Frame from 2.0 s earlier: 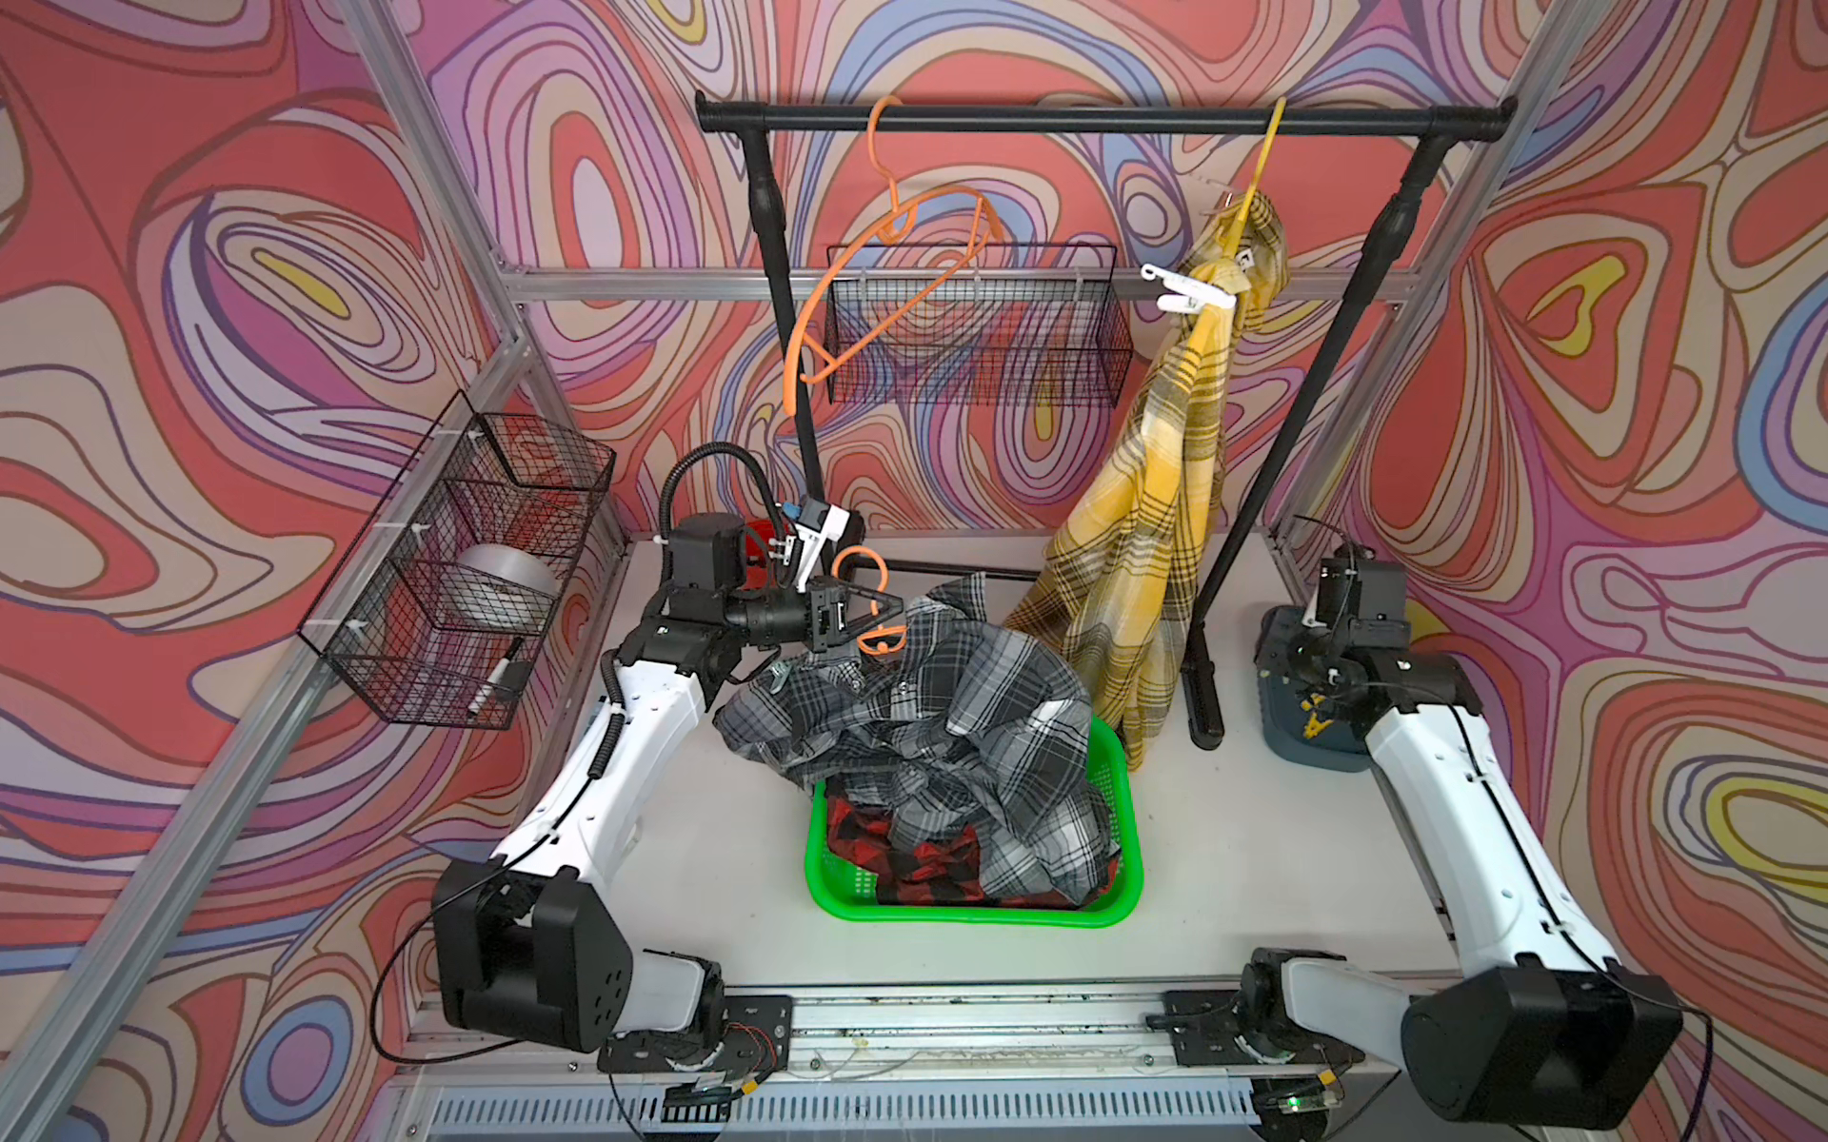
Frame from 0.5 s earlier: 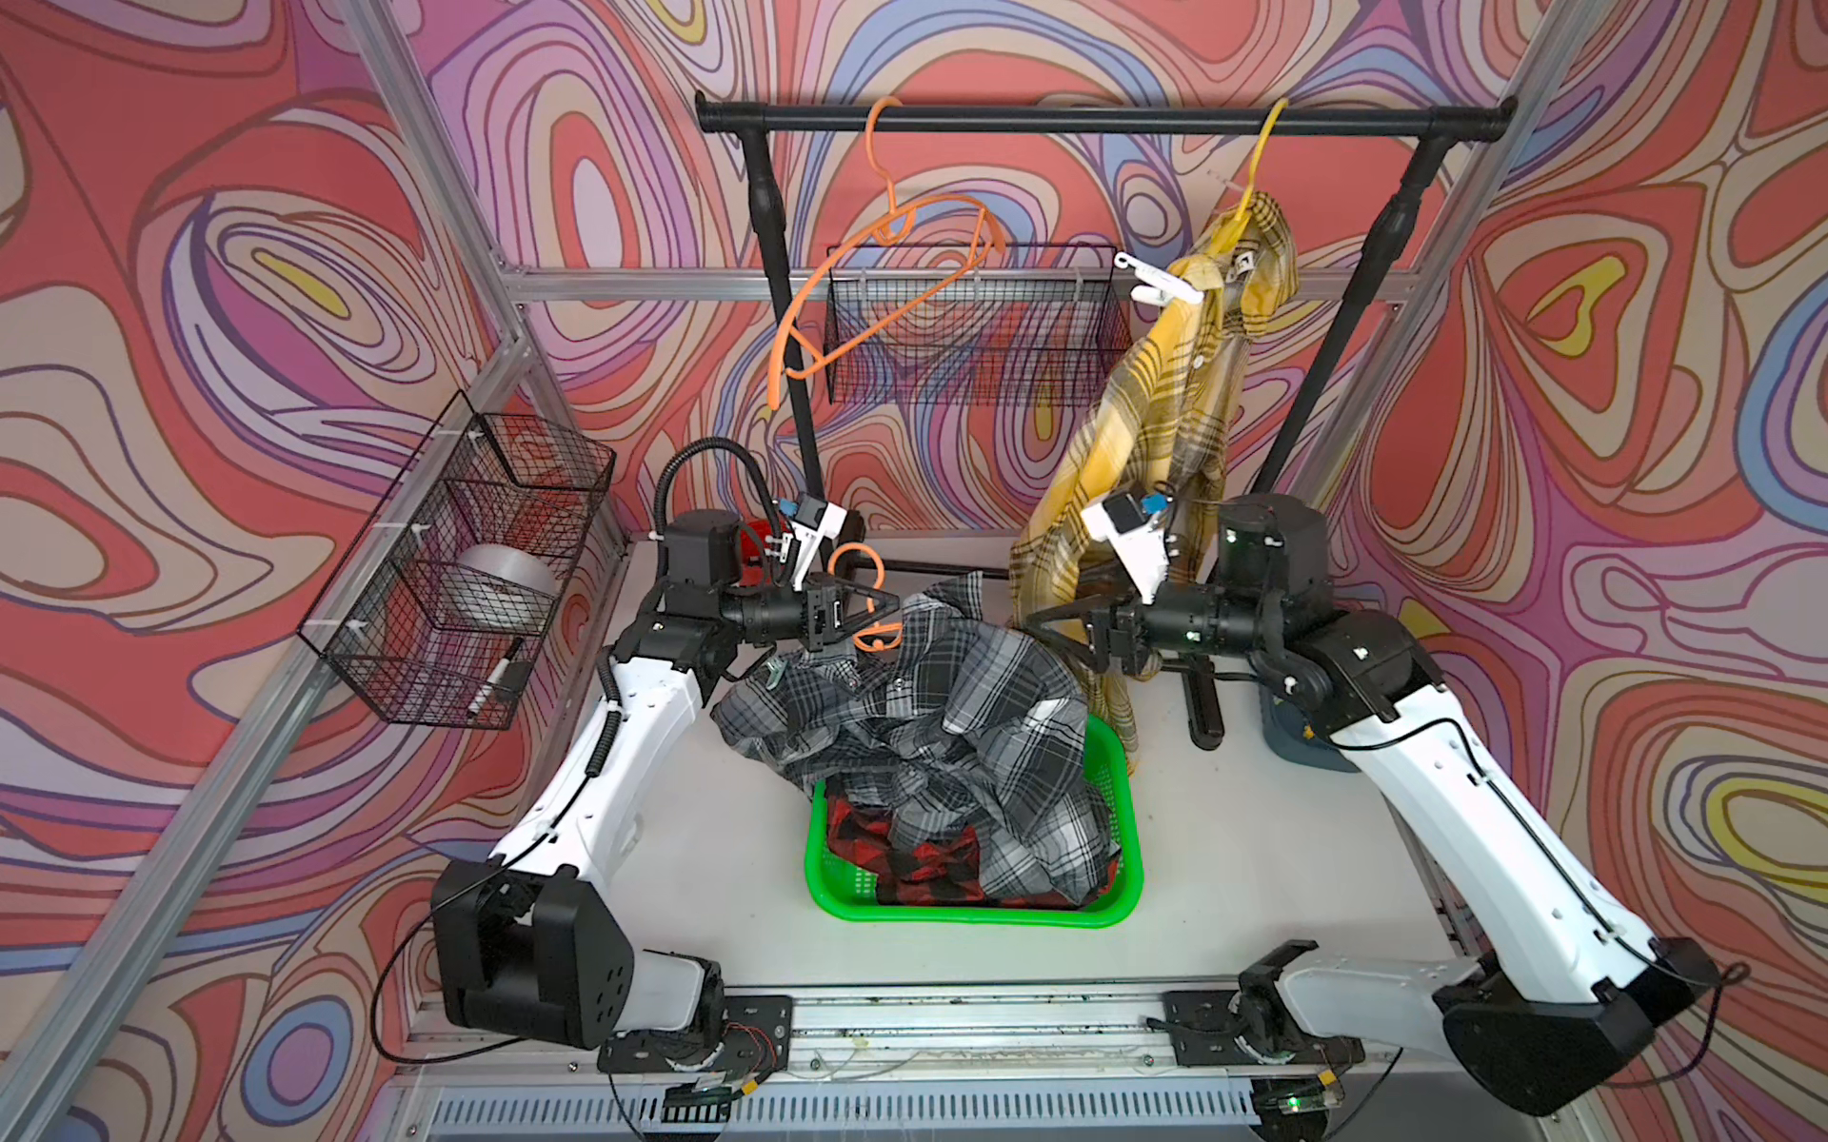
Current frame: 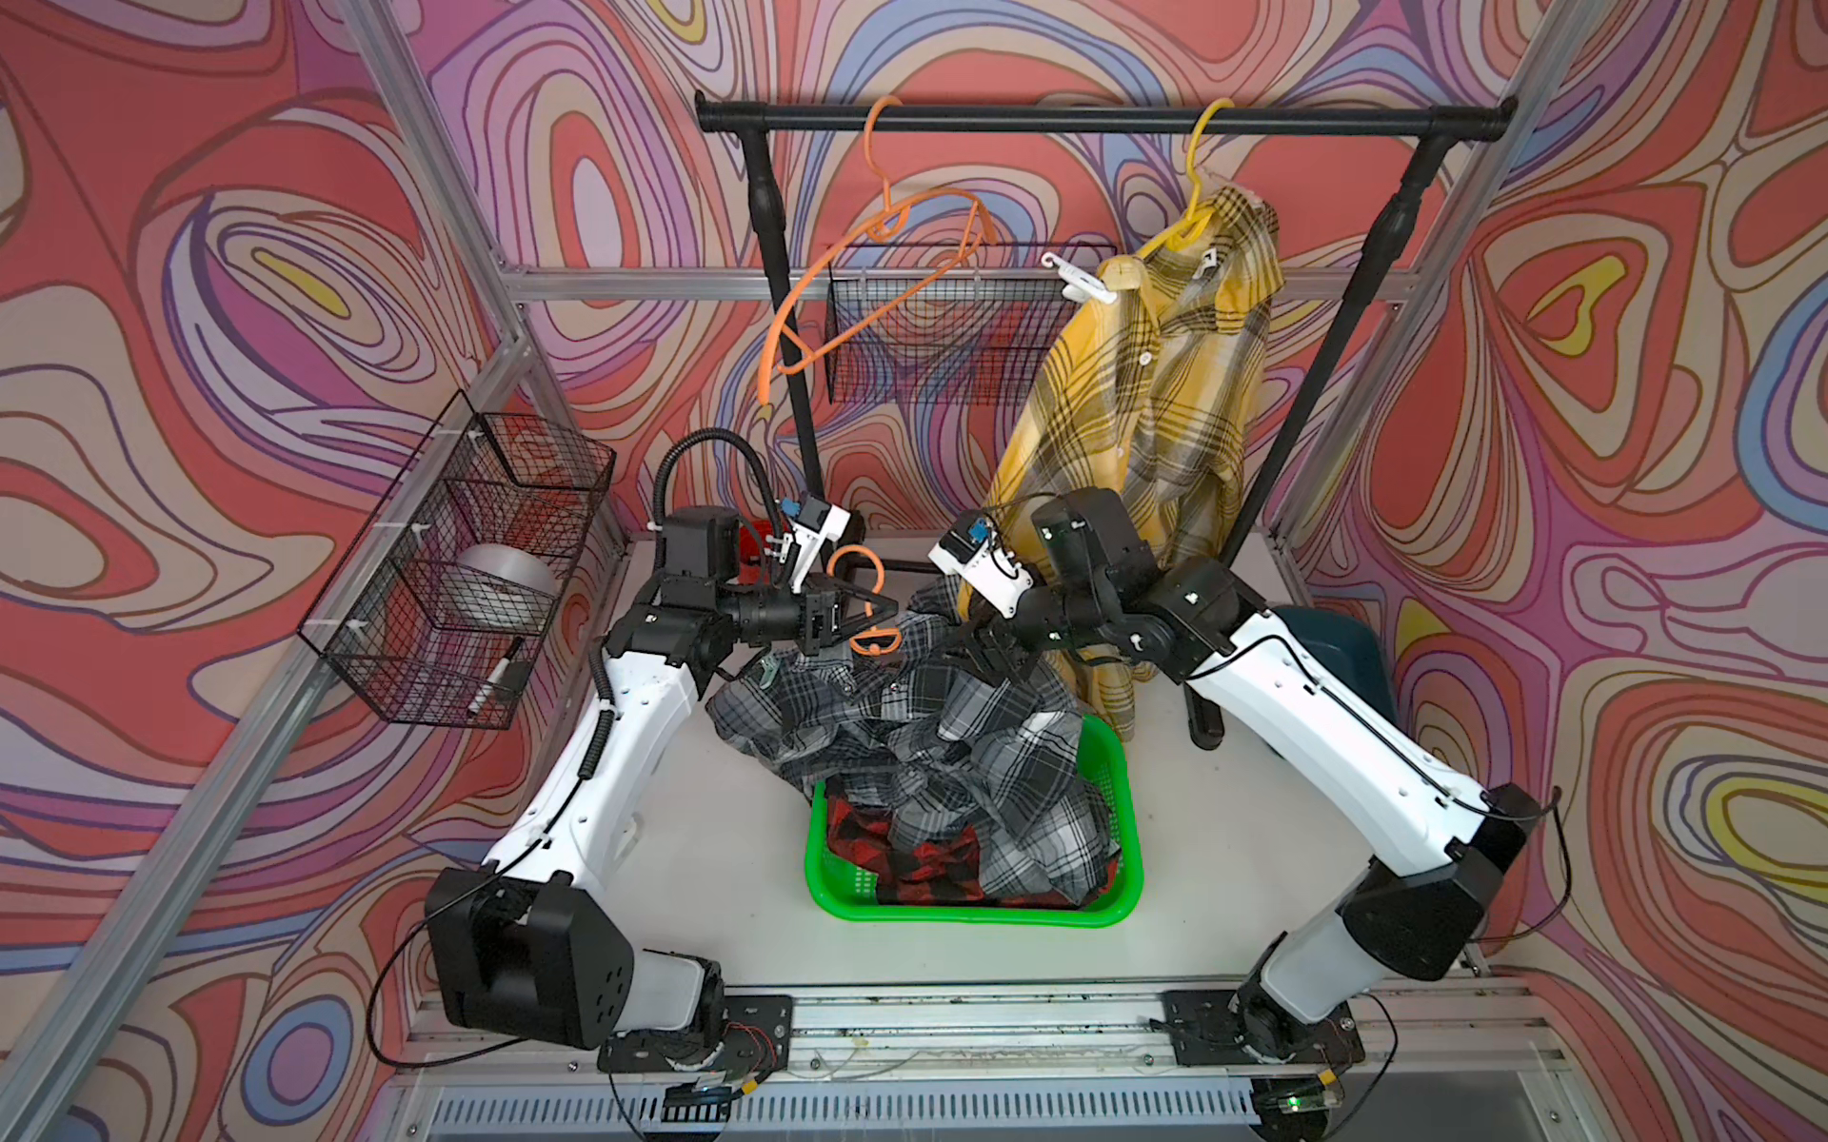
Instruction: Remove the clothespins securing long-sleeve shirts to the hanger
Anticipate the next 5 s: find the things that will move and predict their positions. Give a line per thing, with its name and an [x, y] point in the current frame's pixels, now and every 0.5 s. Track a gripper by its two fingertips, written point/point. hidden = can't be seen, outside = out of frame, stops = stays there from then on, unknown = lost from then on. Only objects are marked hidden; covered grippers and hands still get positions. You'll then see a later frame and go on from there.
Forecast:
orange plastic hanger: [874, 642] [871, 651] [871, 653] [871, 656] [874, 653] [917, 634] [941, 622] [945, 618] [941, 621] stops
mint green clothespin: [766, 671] [763, 677] [763, 677] [763, 679] [765, 673] [804, 622] [826, 598] [829, 594] [822, 598] stops
robot's left gripper: [891, 607]/[892, 607] [891, 614]/[891, 615] [892, 618]/[893, 619] [893, 623]/[893, 624] [894, 616]/[894, 617] [866, 575]/[884, 609] [794, 552]/[823, 596] [794, 554]/[820, 614] [805, 574]/[824, 623] [823, 576]/[835, 614] [835, 598]/[838, 609]
robot's right gripper: [935, 655]/[961, 616] [948, 678]/[971, 643] [1026, 712]/[1053, 669] [972, 681]/[994, 637] [936, 675]/[942, 663] [964, 666]/[967, 661] [1001, 645]/[1004, 641] [1005, 647]/[1008, 644] [1004, 641]/[1006, 637] [993, 655]/[995, 651] [993, 653]/[995, 649]

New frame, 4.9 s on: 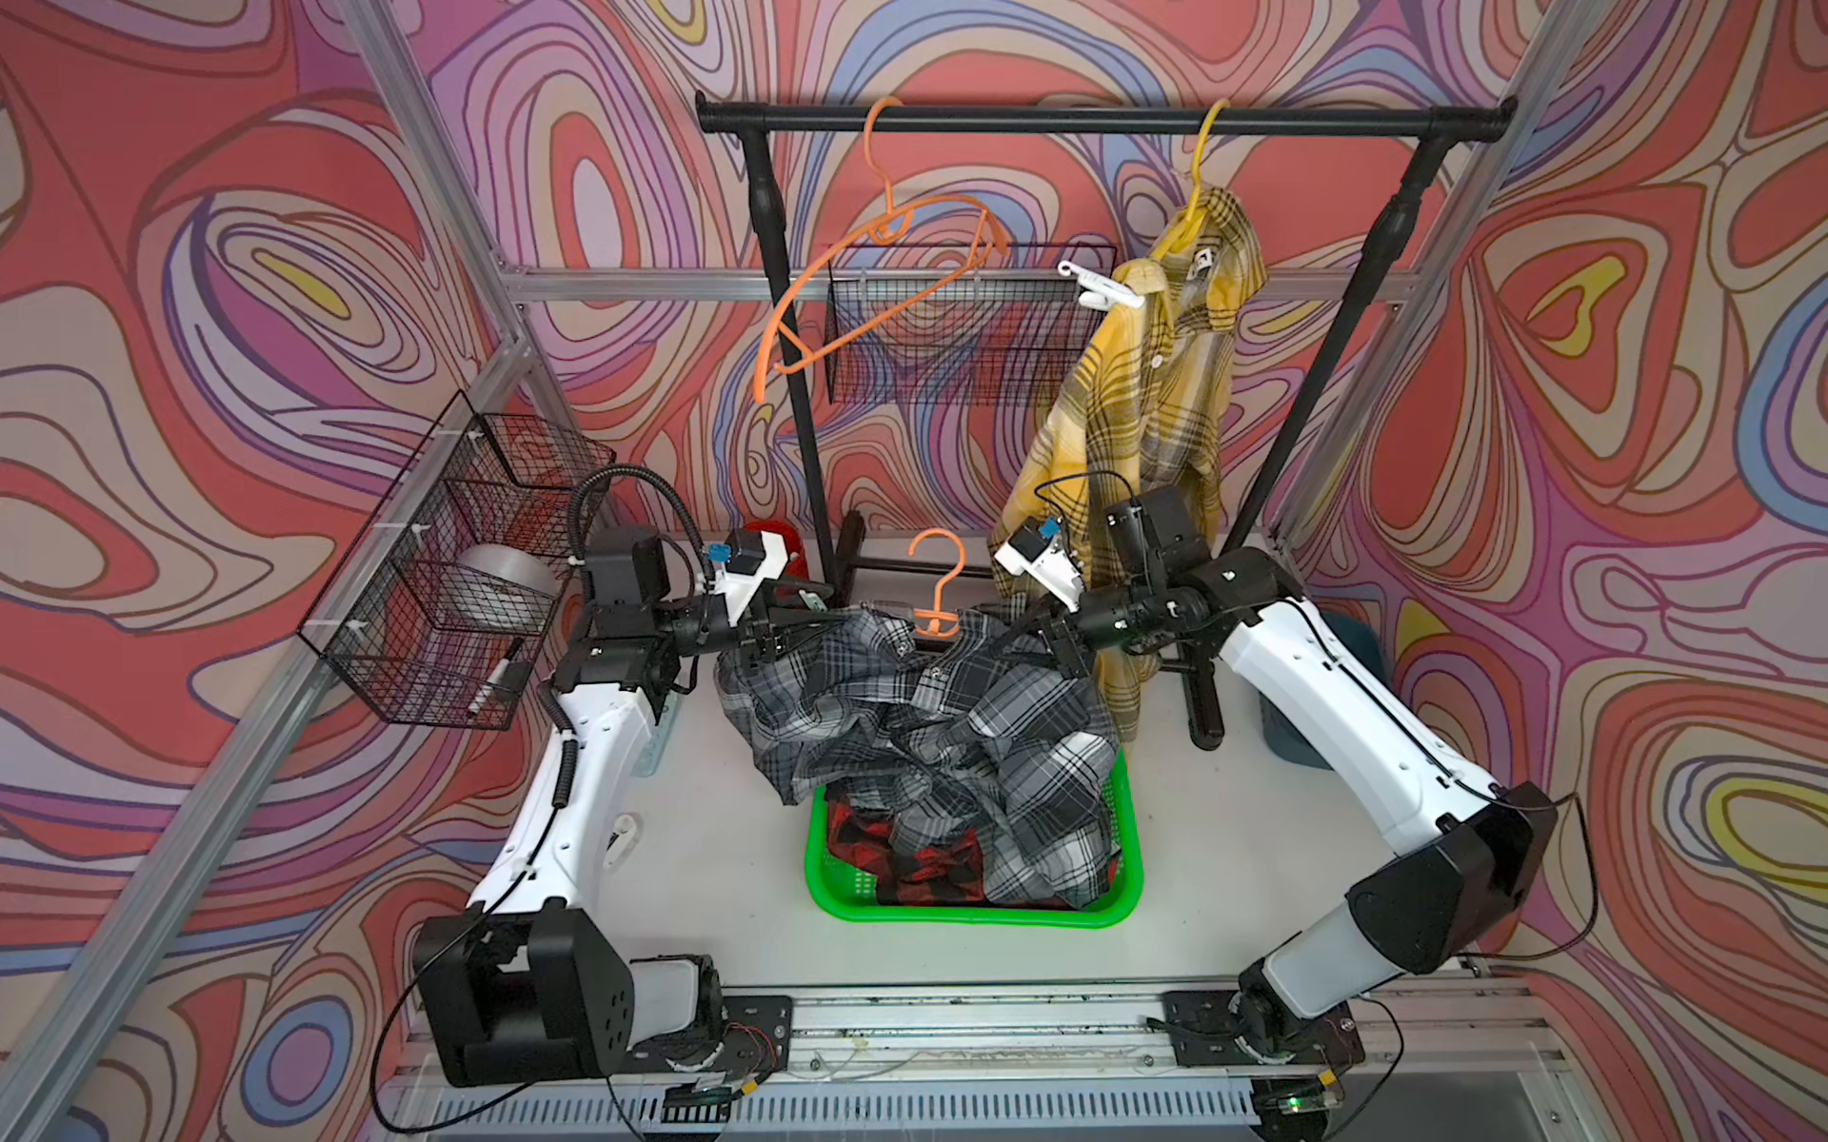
grey plaid shirt: [943, 734] [941, 751] [940, 774] stops
orange plastic hanger: [934, 625] [935, 662] [937, 719] stops
mint green clothespin: [814, 602] [822, 586] [831, 560] [878, 599] [874, 610] [865, 608] [865, 608] [865, 608] [883, 612] [1048, 639] hidden
robot's left gripper: [833, 593]/[839, 616] [833, 586]/[835, 591] [825, 528]/[828, 533] [871, 570]/[875, 573] [869, 584]/[874, 584] [872, 590]/[876, 590] [871, 587]/[875, 587] [871, 587]/[875, 586] [827, 590]/[873, 587] [751, 580]/[813, 576] [767, 592]/[819, 593]
robot's right gripper: [992, 653]/[994, 649] [993, 657]/[995, 653] [995, 743]/[1000, 739] [1007, 665]/[1036, 640] [898, 648]/[927, 621] [860, 630]/[881, 610] [861, 627]/[872, 615] [856, 617]/[866, 608] [872, 624]/[880, 617] [1027, 660]/[1037, 656] [1238, 671]/[1249, 676]

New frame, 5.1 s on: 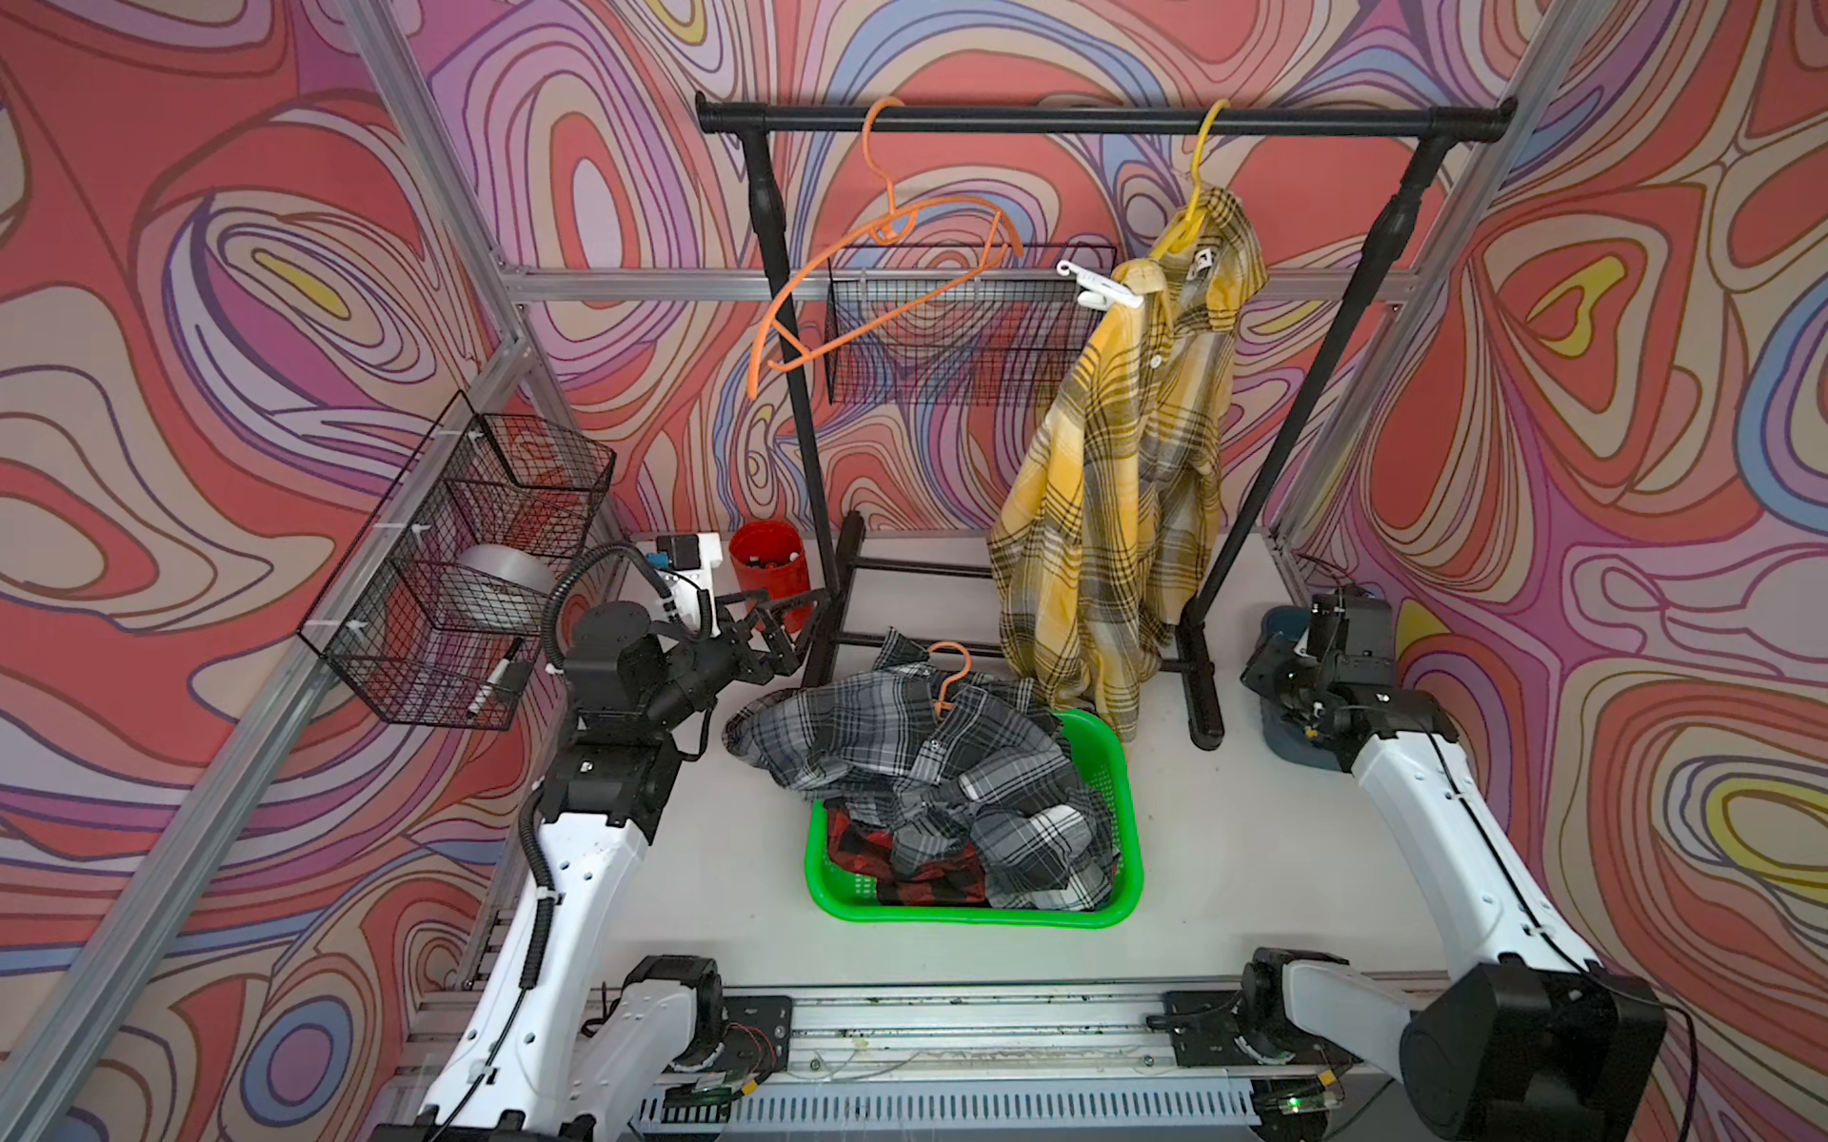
orange plastic hanger: [931, 717] [931, 717] [931, 717] [928, 727] [925, 735] [925, 737] [928, 737] [937, 727] [949, 699] [955, 675] [955, 674]
robot's left gripper: [771, 592]/[821, 596] [807, 627]/[848, 639] [919, 724]/[952, 733] [929, 780]/[963, 786] [927, 779]/[961, 787] [927, 780]/[959, 787] [926, 782]/[958, 790] [915, 762]/[955, 773] [823, 676]/[877, 692] [759, 685]/[811, 676] [768, 690]/[809, 683]
robot's right gripper: [1263, 663]/[1273, 669] [1283, 642]/[1305, 660] [1257, 575]/[1287, 600] [1001, 642]/[1026, 624] [929, 701]/[956, 692] [928, 692]/[956, 687] [909, 688]/[926, 685] [932, 674]/[935, 673] [962, 622]/[965, 620] [969, 599]/[971, 596] [965, 602]/[966, 598]

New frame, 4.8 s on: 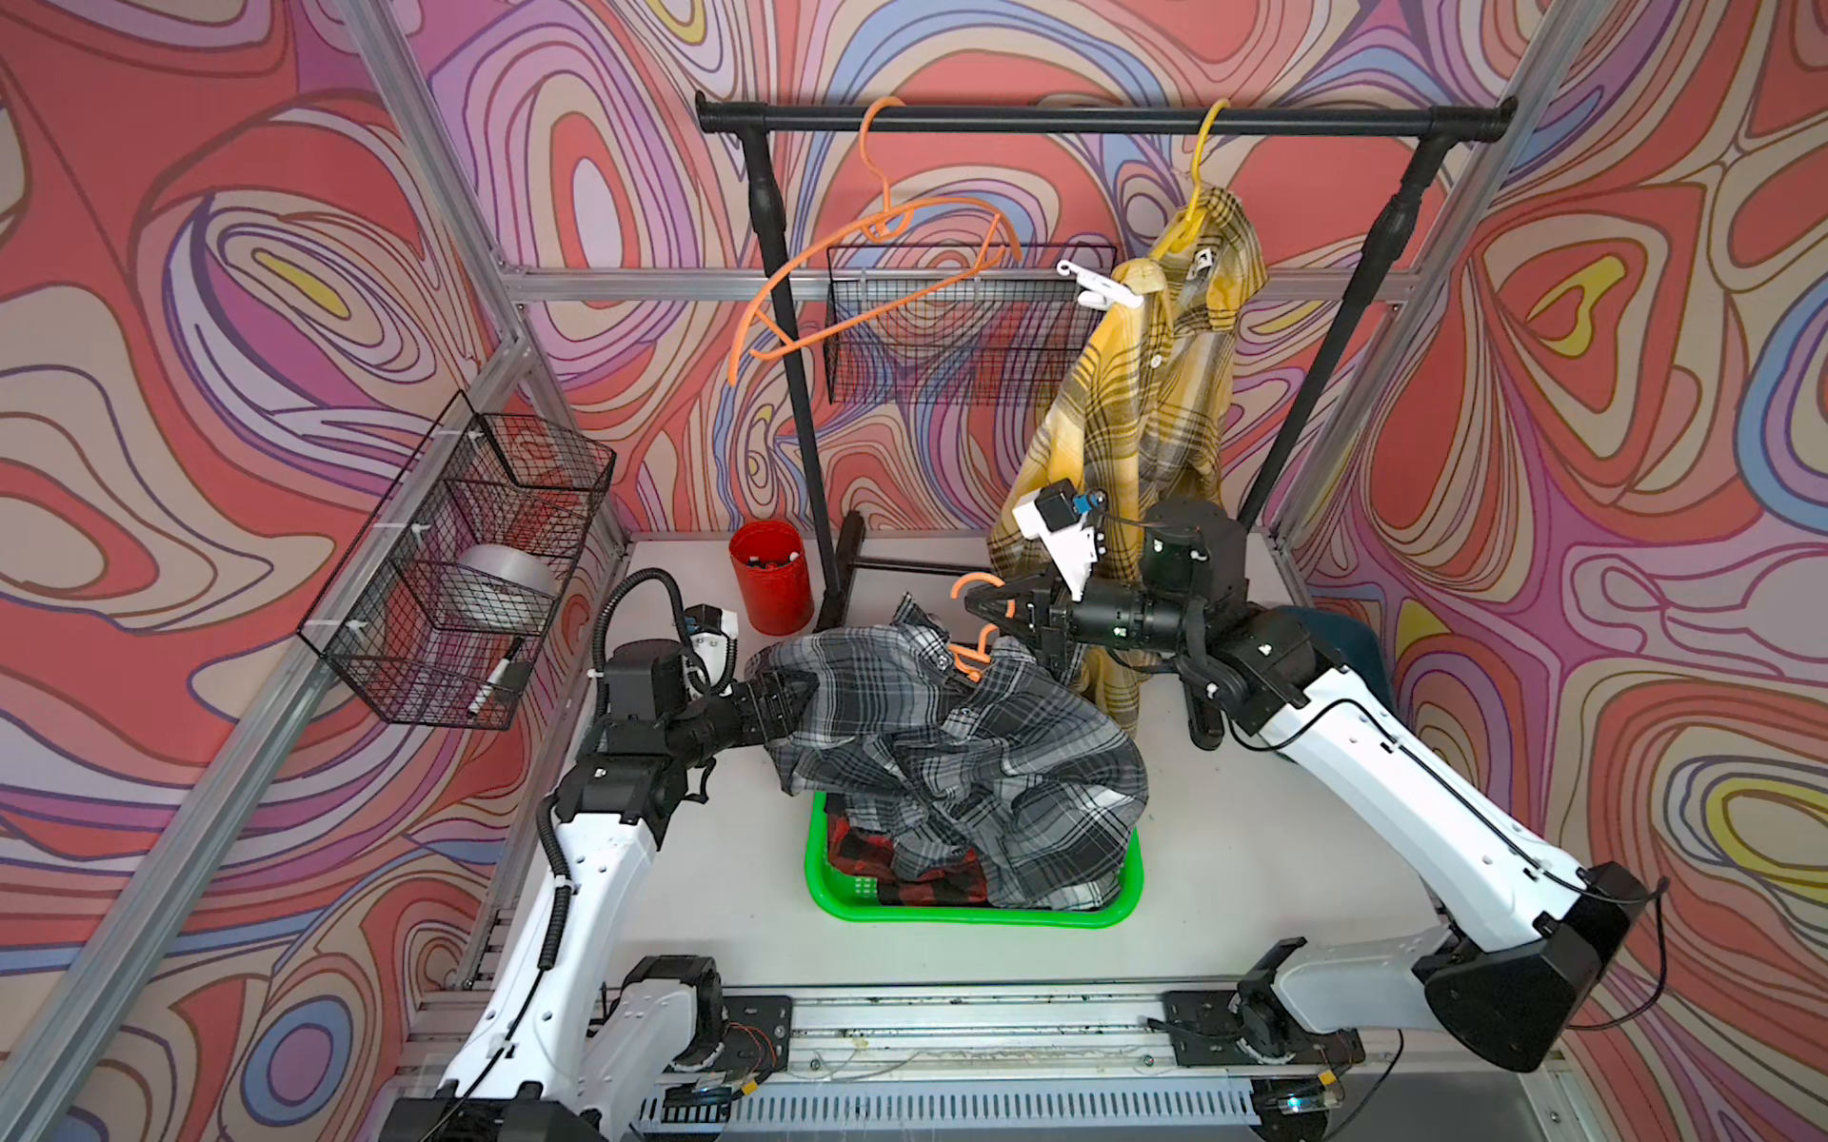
robot's left gripper: [761, 690]/[810, 682] [791, 671]/[795, 671] [763, 672]/[765, 672] [738, 735]/[740, 734] [727, 676]/[786, 671] [766, 650]/[805, 654] [772, 658]/[790, 662] [768, 649]/[816, 666] [806, 654]/[841, 669] [821, 661]/[822, 662] [813, 666]/[821, 669]
robot's right gripper: [967, 601]/[970, 598] [961, 602]/[962, 598] [970, 593]/[972, 589] [1009, 570]/[1011, 567] [1006, 588]/[1007, 584] [1005, 593]/[1006, 589] [993, 587]/[993, 583] [983, 586]/[984, 583] stops

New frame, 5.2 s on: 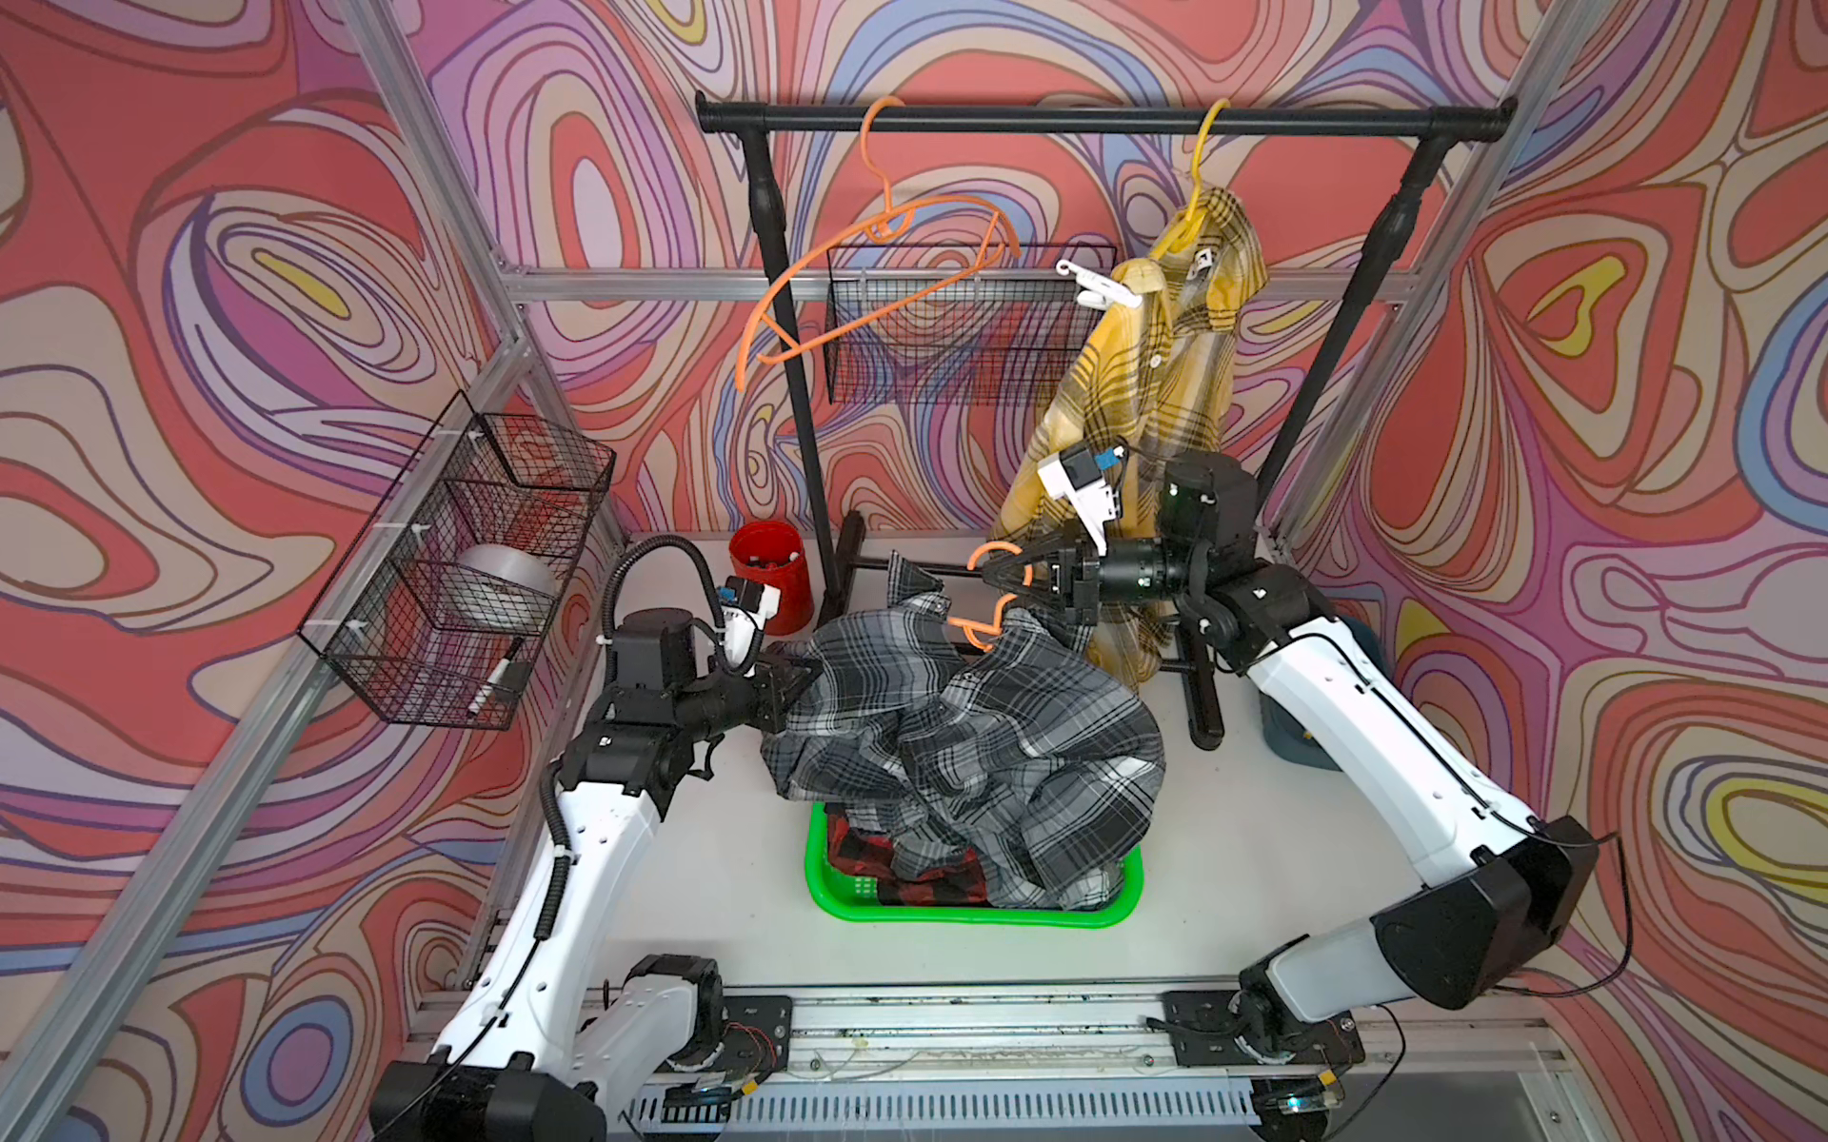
orange plastic hanger: [965, 642] [965, 646] [966, 649] [968, 650] [965, 646] [968, 640] [988, 645] [1008, 637] stops
robot's left gripper: [815, 666]/[816, 667] [760, 667]/[762, 667] [762, 679]/[810, 685] [772, 677]/[819, 689] [792, 660]/[793, 660] [764, 687]/[765, 686] [756, 674]/[812, 697] [776, 660]/[827, 704] [775, 656]/[824, 726] [807, 654]/[835, 714] [819, 666]/[823, 675]
robot's right gripper: [985, 573]/[985, 570] [985, 576]/[986, 573] [986, 579]/[986, 576] [987, 580]/[986, 577] [986, 576]/[985, 573] [990, 563]/[990, 560] [1010, 569]/[1008, 566] [1032, 555]/[1029, 552] stops

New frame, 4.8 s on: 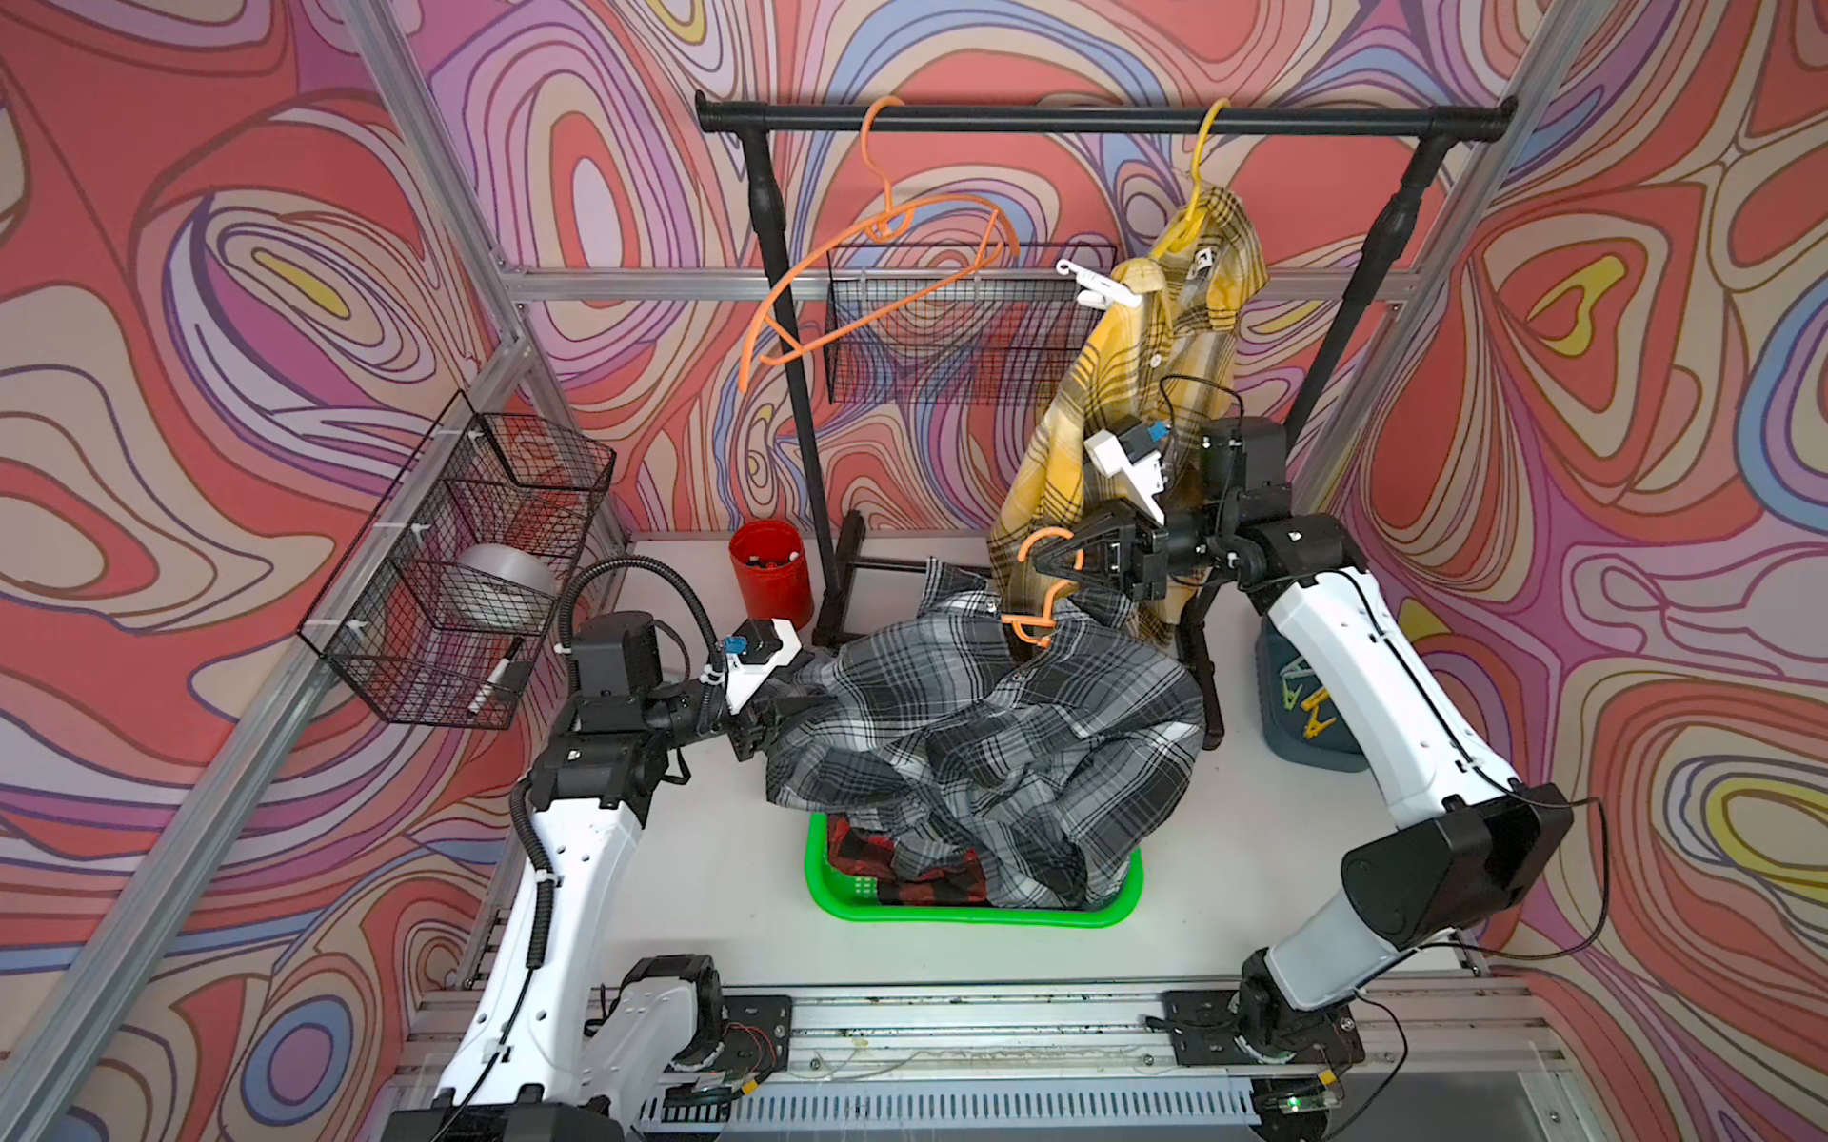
grey plaid shirt: [991, 737] [990, 728] [988, 719] [980, 726] [973, 732] [970, 739] [976, 744] [972, 747] [964, 748] [955, 748] [971, 757]
orange plastic hanger: [1014, 640] [1005, 624] [997, 608] [980, 617] [963, 626] [958, 632] [962, 633] [965, 634] [955, 631] [942, 628] [937, 637]
robot's left gripper: [813, 659]/[830, 695] [815, 672]/[816, 673] [784, 677]/[785, 678] [784, 668]/[797, 678] [838, 565]/[900, 625] [879, 594]/[925, 624] [900, 588]/[955, 623] [917, 593]/[942, 607] [909, 590]/[911, 590] [813, 587]/[815, 587] [773, 628]/[775, 628]
robot's right gripper: [1037, 563]/[1035, 561] [1036, 556]/[1034, 553] [1031, 529]/[1031, 527] [1040, 515]/[1040, 513] [973, 555]/[975, 552] [954, 572]/[956, 569] [962, 575]/[964, 571] [962, 578]/[965, 574] [962, 589]/[965, 584] [958, 605]/[960, 600] [986, 602]/[987, 597]

